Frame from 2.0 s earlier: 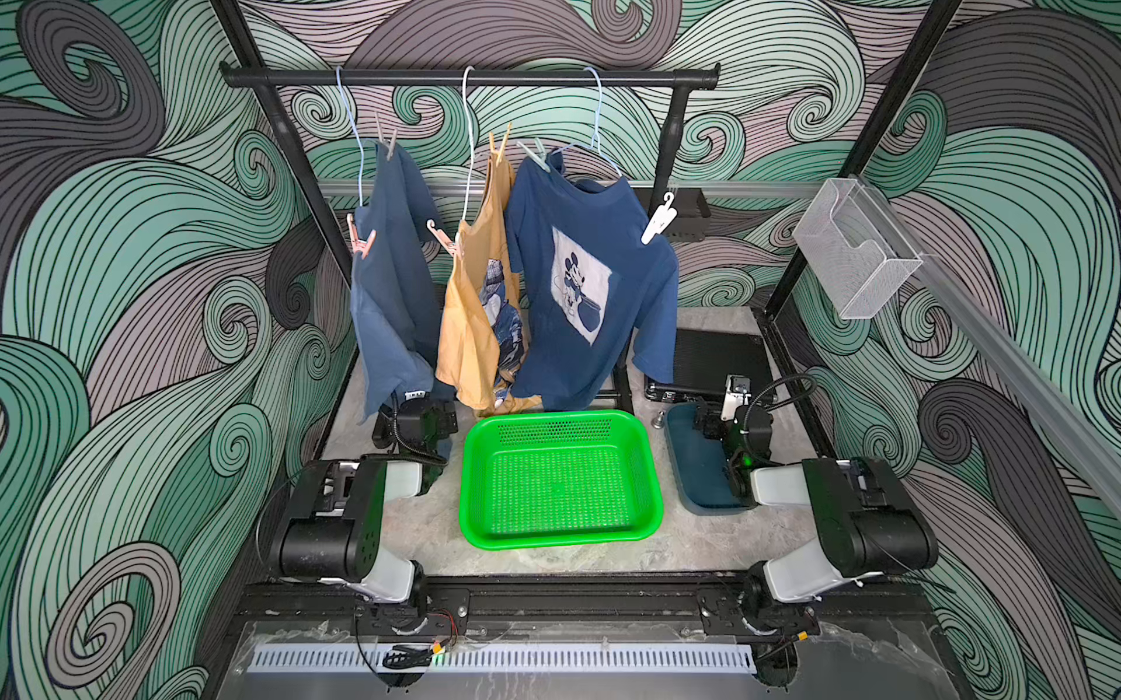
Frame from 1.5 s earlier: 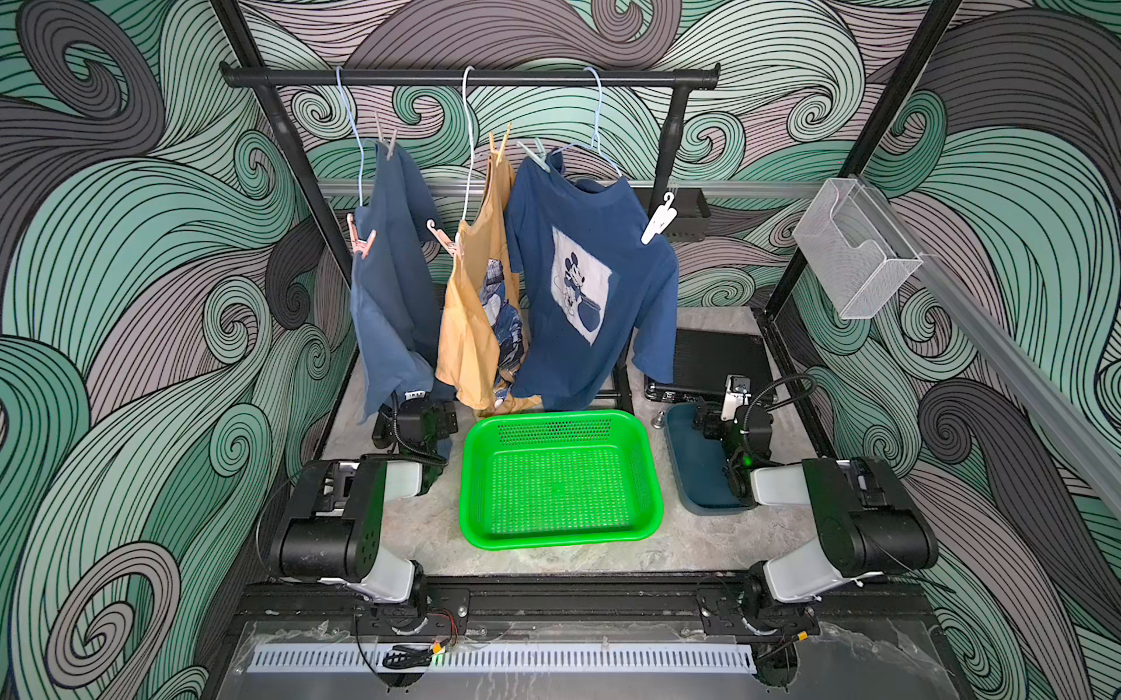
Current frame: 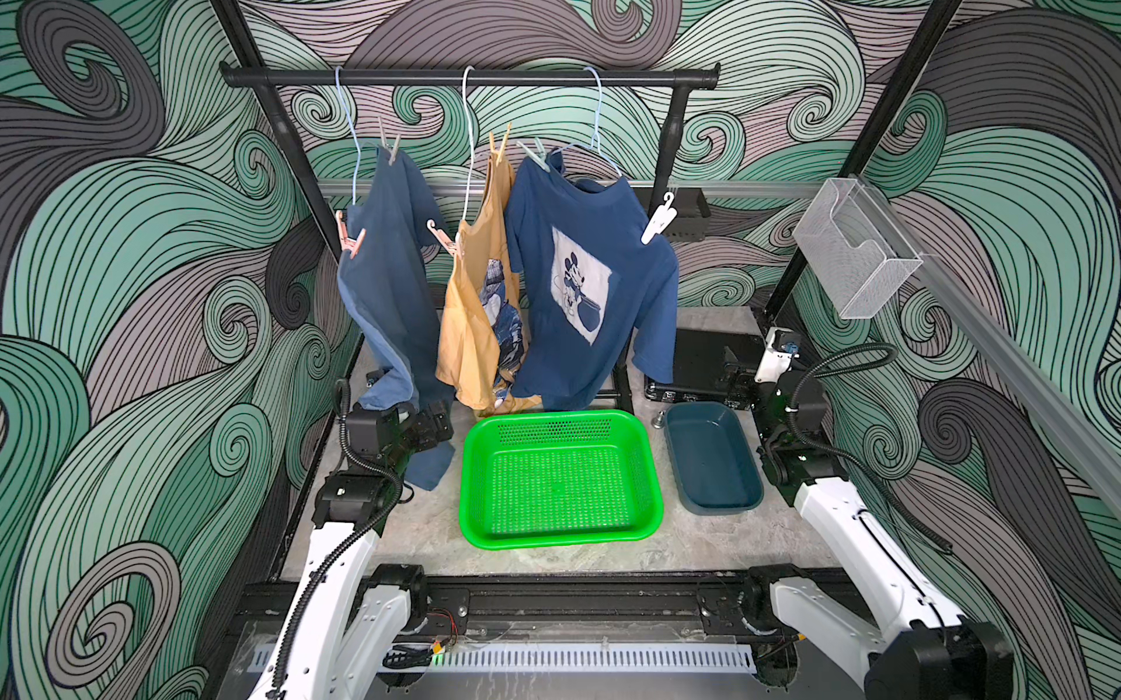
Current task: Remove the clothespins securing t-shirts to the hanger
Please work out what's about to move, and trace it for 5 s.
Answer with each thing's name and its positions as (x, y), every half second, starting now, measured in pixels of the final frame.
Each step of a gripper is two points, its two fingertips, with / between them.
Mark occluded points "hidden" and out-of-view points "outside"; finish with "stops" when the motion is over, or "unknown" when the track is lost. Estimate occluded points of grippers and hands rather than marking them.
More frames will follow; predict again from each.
mint green clothespin: (536, 156) (536, 156) (536, 156) (536, 156) (536, 156) hidden hidden hidden (526, 129) (519, 120) (524, 117)
robot's left gripper: (400, 418)/(446, 405) (464, 450)/(506, 450) (527, 450)/(572, 467) (547, 370)/(601, 387) (563, 243)/(617, 242) (592, 194)/(627, 184) (604, 181)/(624, 169) (613, 169)/(626, 161) (631, 172)/(632, 171) (625, 150)/(626, 149) (635, 154)/(637, 153)
robot's right gripper: (723, 349)/(774, 355) (704, 347)/(755, 346) (705, 349)/(757, 344) (719, 340)/(774, 332) (691, 371)/(736, 363) (692, 386)/(728, 361) (684, 381)/(718, 355) (683, 382)/(716, 355) (680, 385)/(713, 358) stops

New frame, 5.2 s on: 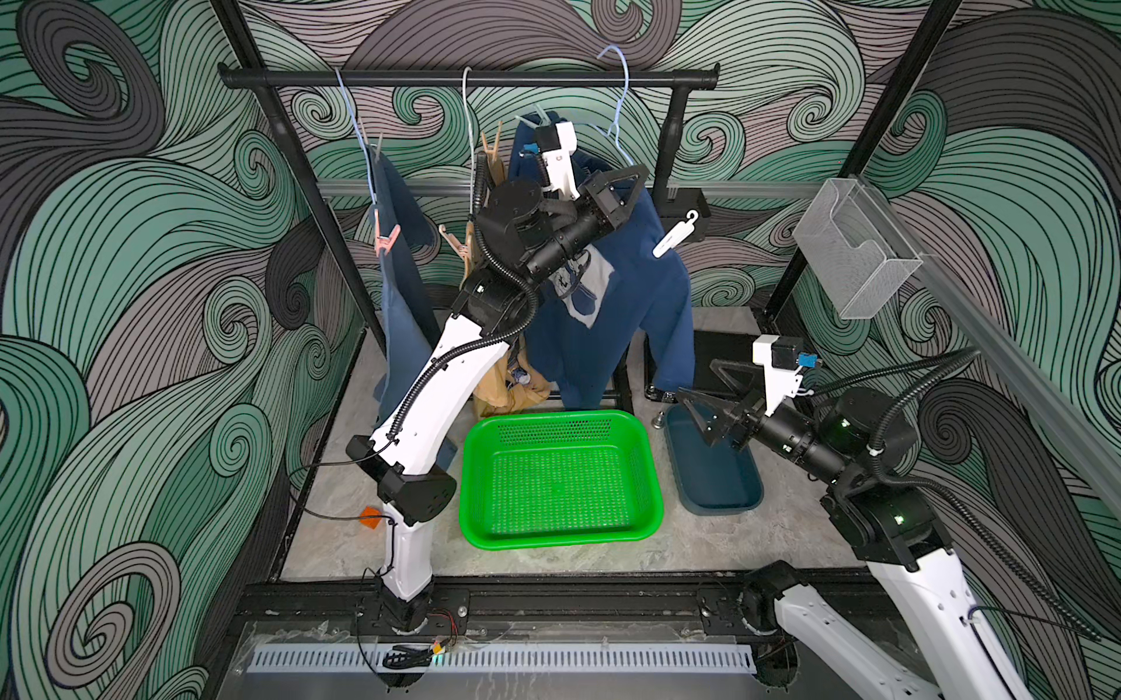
navy Mickey Mouse t-shirt: (599, 273) (604, 277) (600, 265) (593, 248) (572, 345) (539, 370) (550, 371) (579, 371) (573, 386) (553, 413) (570, 435)
light blue wire hanger: (604, 150) (617, 162) (634, 160) (683, 152) (661, 230) (594, 228) (594, 232) (620, 244) (603, 282) (564, 338) (567, 379)
mint green clothespin: (534, 121) (538, 114) (529, 87) (528, 61) (512, 204) (454, 235) (464, 241) (501, 251) (496, 292) (469, 353) (484, 384)
white clothespin: (674, 235) (689, 262) (716, 282) (775, 295) (755, 317) (700, 285) (699, 277) (719, 283) (698, 311) (654, 360) (652, 408)
robot's left gripper: (644, 171)/(645, 170) (652, 192)/(653, 192) (689, 213)/(691, 213) (761, 206)/(764, 208) (741, 271)/(744, 272) (654, 236)/(656, 236) (661, 227)/(663, 227) (692, 217)/(694, 217) (642, 288)/(644, 288) (615, 337)/(616, 336) (607, 383)/(608, 383)
robot's right gripper: (676, 391)/(709, 364) (684, 392)/(720, 363) (691, 397)/(729, 370) (703, 407)/(746, 385) (708, 411)/(752, 388) (708, 411)/(752, 388) (708, 410)/(753, 387) (708, 408)/(754, 385) (709, 408)/(755, 384) (710, 411)/(757, 383) (678, 429)/(707, 384)

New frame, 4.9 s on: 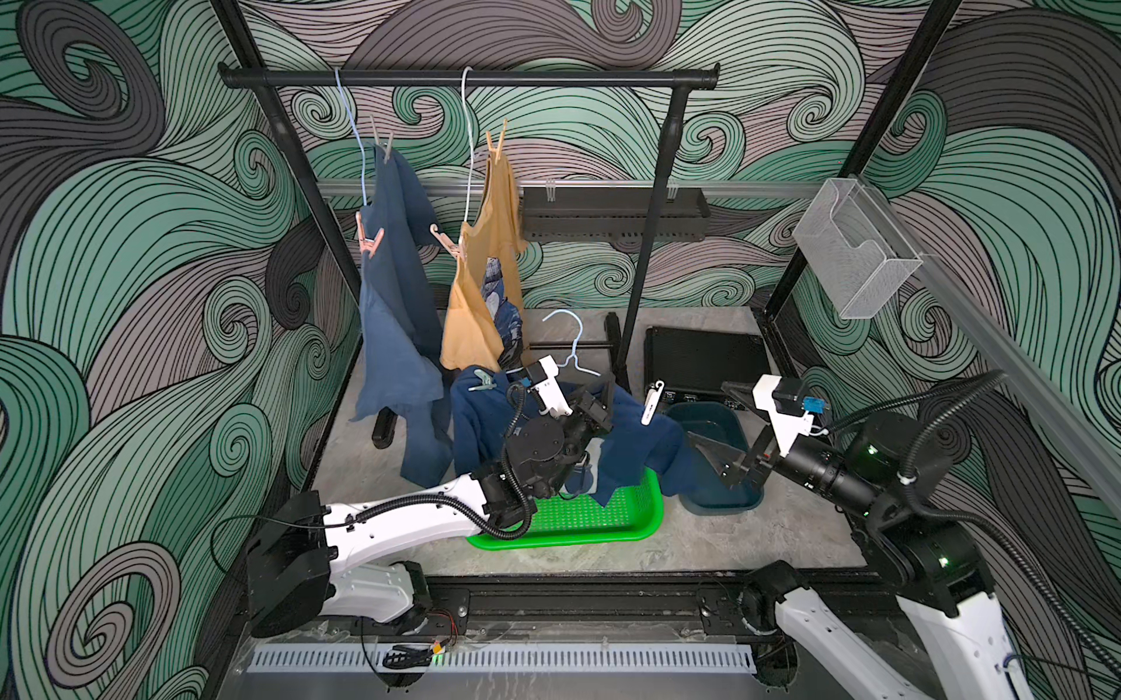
navy Mickey Mouse t-shirt: (571, 434) (569, 439) (569, 441) (569, 441) (569, 442) (569, 445) (568, 451) (570, 456) (575, 459) stops
light blue wire hanger: (567, 374) (569, 386) (571, 389) (571, 389) (571, 389) (571, 389) (569, 392) (571, 398) (579, 403) (584, 409) (585, 413)
mint green clothespin: (483, 381) (487, 389) (489, 390) (489, 390) (489, 389) (491, 382) (493, 382) (495, 392) (499, 411) (506, 425) (513, 429)
white clothespin: (652, 402) (652, 419) (653, 423) (653, 423) (653, 426) (651, 437) (652, 444) (657, 443) (667, 434) (673, 428) (674, 427)
robot's left gripper: (608, 375)/(609, 375) (611, 393)/(612, 393) (610, 393)/(611, 393) (610, 393)/(611, 393) (610, 393)/(611, 393) (610, 393)/(611, 393) (577, 410)/(600, 403) (516, 414)/(549, 420) (485, 368)/(530, 409) (460, 399)/(479, 460) (480, 419)/(485, 458)
robot's right gripper: (686, 434)/(719, 387) (619, 375)/(638, 343) (570, 365)/(585, 345) (571, 363)/(576, 355) (570, 370)/(573, 365) (569, 374)/(569, 372) (570, 381)/(571, 379) (575, 385)/(575, 383) (580, 391)/(580, 389) (587, 399)/(587, 396) (587, 409)/(587, 407)

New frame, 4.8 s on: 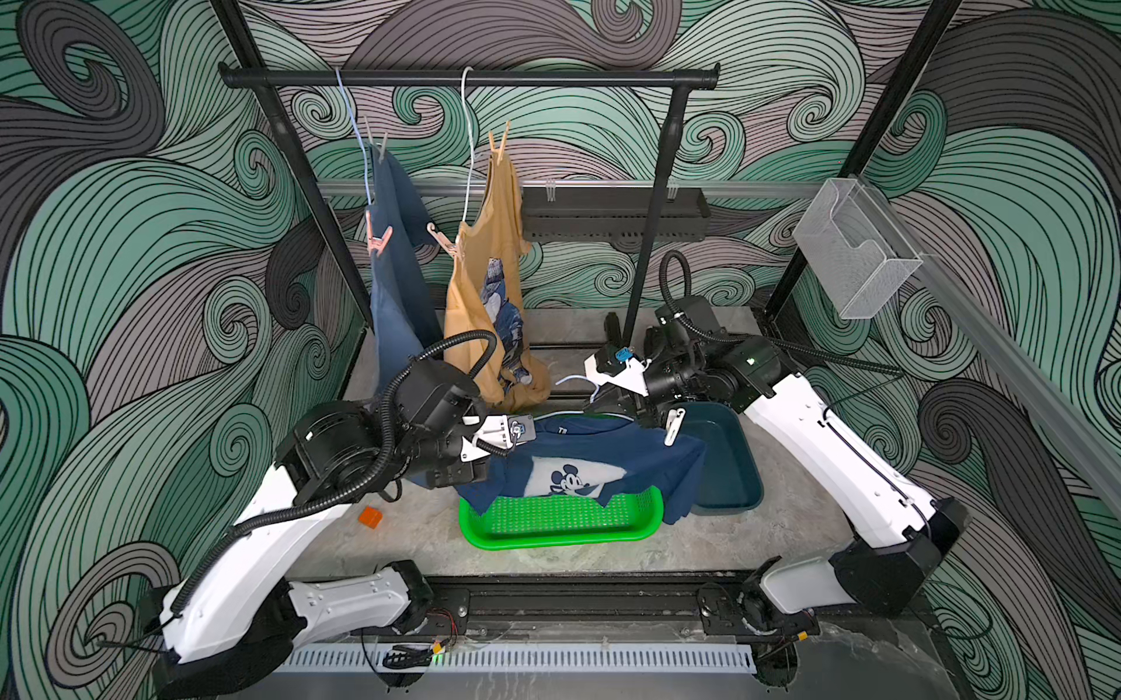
white clothespin: (674, 427) (674, 427) (674, 427) (674, 427) (674, 427) (674, 427) (674, 427) (672, 429) (659, 440) (651, 438) (646, 432)
robot's left gripper: (479, 415)/(485, 457) (490, 423)/(495, 462) (497, 414)/(503, 450) (501, 419)/(506, 448) (499, 416)/(505, 445) (502, 423)/(506, 444) (502, 426)/(504, 437) (492, 413)/(495, 422) (489, 414)/(492, 424) (496, 412)/(501, 429) (501, 414)/(506, 432)
robot's right gripper: (586, 409)/(586, 407) (587, 408)/(587, 406) (588, 408)/(587, 405) (587, 408)/(587, 406) (587, 408)/(587, 406) (587, 408)/(587, 406) (588, 408)/(587, 405) (588, 407)/(588, 404) (571, 423)/(571, 421) (567, 442)/(568, 417) (573, 435)/(581, 393)

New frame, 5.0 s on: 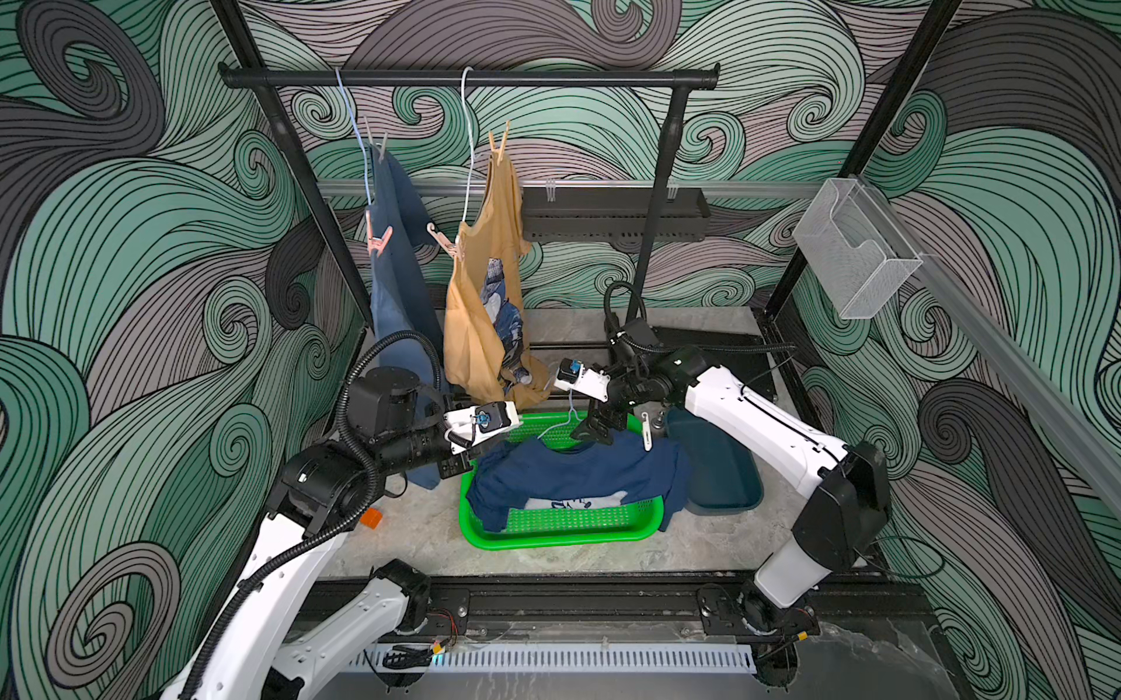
mint green clothespin: (504, 416) (520, 411) (525, 387) (528, 377) (528, 378) (524, 384) (559, 384) (678, 387) (737, 413) hidden hidden
robot's left gripper: (501, 414)/(506, 432) (513, 402)/(519, 420) (520, 374)/(530, 391) (519, 371)/(530, 388) (520, 371)/(531, 388) (519, 372)/(533, 394) (505, 356)/(533, 398) (509, 365)/(536, 405) (508, 378)/(534, 419) (517, 383)/(541, 422) (526, 398)/(549, 421)
robot's right gripper: (573, 435)/(581, 393) (579, 425)/(595, 373) (534, 400)/(550, 368) (534, 387)/(549, 365) (530, 389)/(540, 372) (531, 381)/(534, 375) (554, 380)/(557, 375) (683, 395)/(690, 391) (727, 431)/(734, 431) (712, 443)/(721, 444) (704, 442)/(719, 444)

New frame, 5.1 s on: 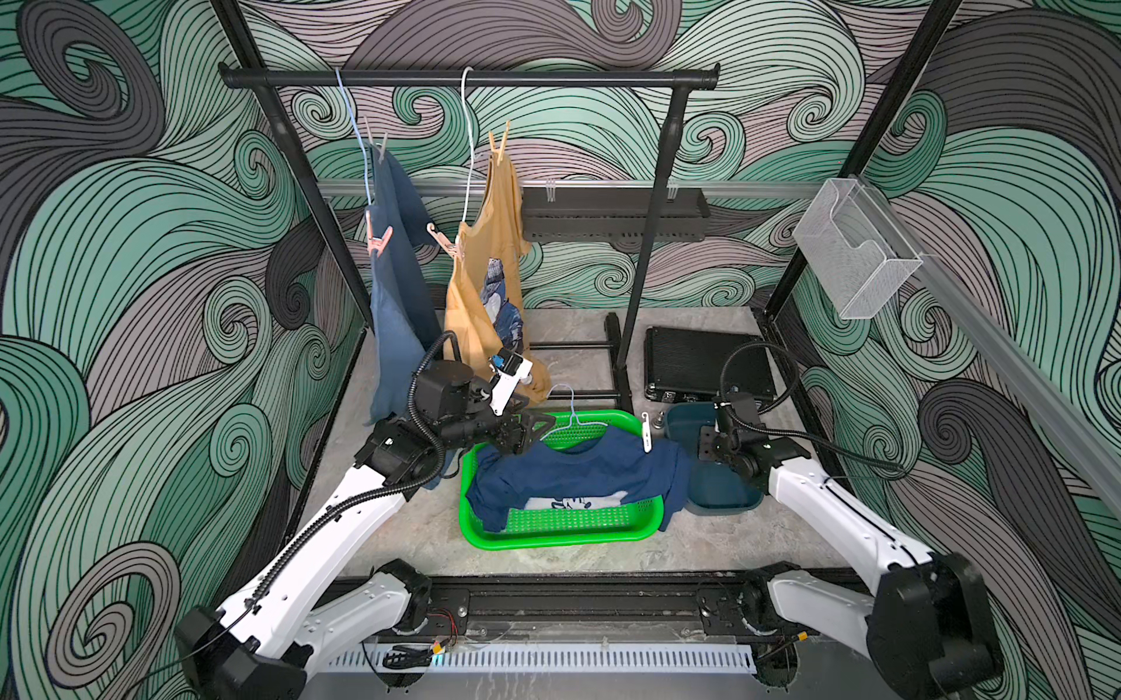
white clothespin: (646, 432) (646, 432) (646, 432) (646, 432) (646, 433) (645, 433) (645, 434) (644, 419) (637, 402) (651, 412) (653, 420)
robot's left gripper: (530, 402)/(553, 420) (555, 428)/(582, 425) (573, 423)/(599, 415) (557, 399)/(583, 400) (567, 389)/(586, 389) (567, 396)/(583, 396) (574, 401)/(576, 401) (575, 375)/(577, 375) (568, 371)/(570, 372) (585, 374)/(586, 375) (581, 379)/(583, 381)
robot's right gripper: (705, 437)/(721, 439) (711, 408)/(736, 411) (713, 394)/(742, 396) (711, 393)/(740, 394) (711, 390)/(740, 390) (709, 390)/(738, 389) (710, 386)/(740, 385) (686, 377)/(717, 366) (657, 386)/(676, 360) (606, 402)/(619, 373) (654, 394)/(678, 351)

